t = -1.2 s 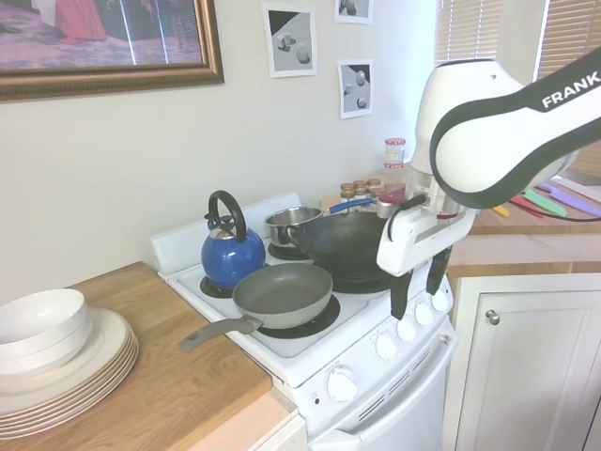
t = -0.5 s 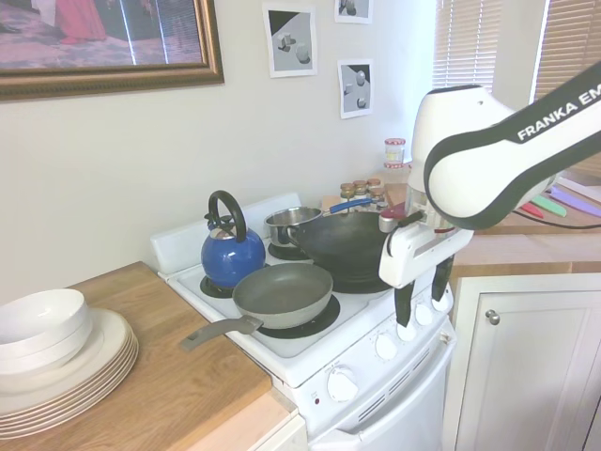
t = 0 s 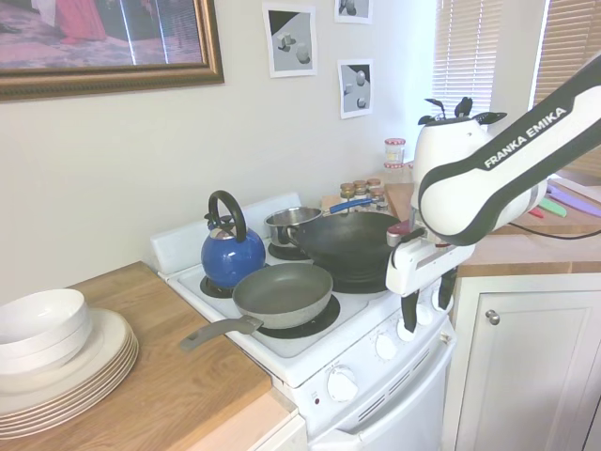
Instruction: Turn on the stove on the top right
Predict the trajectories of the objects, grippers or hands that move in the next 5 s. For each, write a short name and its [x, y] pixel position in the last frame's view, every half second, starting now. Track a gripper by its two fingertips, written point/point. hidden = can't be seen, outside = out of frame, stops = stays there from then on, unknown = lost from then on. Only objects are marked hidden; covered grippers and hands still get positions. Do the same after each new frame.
gripper: [441, 307]/[413, 326] [441, 309]/[415, 327] [439, 314]/[423, 324] [436, 314]/[431, 318] [436, 311]/[435, 311] [434, 307]/[434, 307] [430, 307]/[430, 307] [427, 307]/[427, 307] [425, 308]/[425, 308] [421, 319]/[421, 319] [419, 320]/[419, 320]

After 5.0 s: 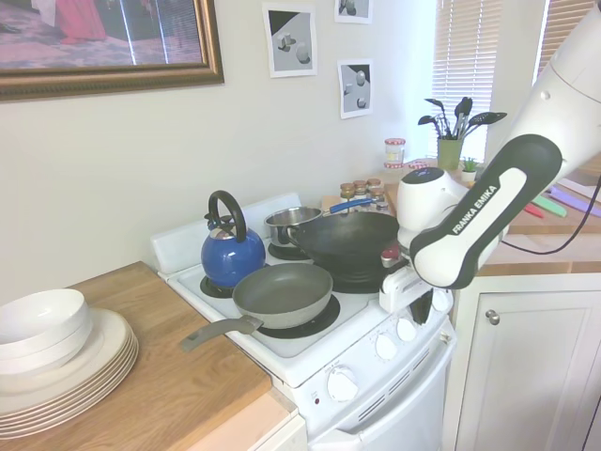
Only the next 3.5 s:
gripper: [419, 320]/[419, 320] [423, 323]/[423, 323] [425, 325]/[425, 325] [424, 326]/[424, 326] [418, 321]/[418, 321] [424, 308]/[424, 308] [426, 306]/[424, 307] [432, 299]/[417, 308]

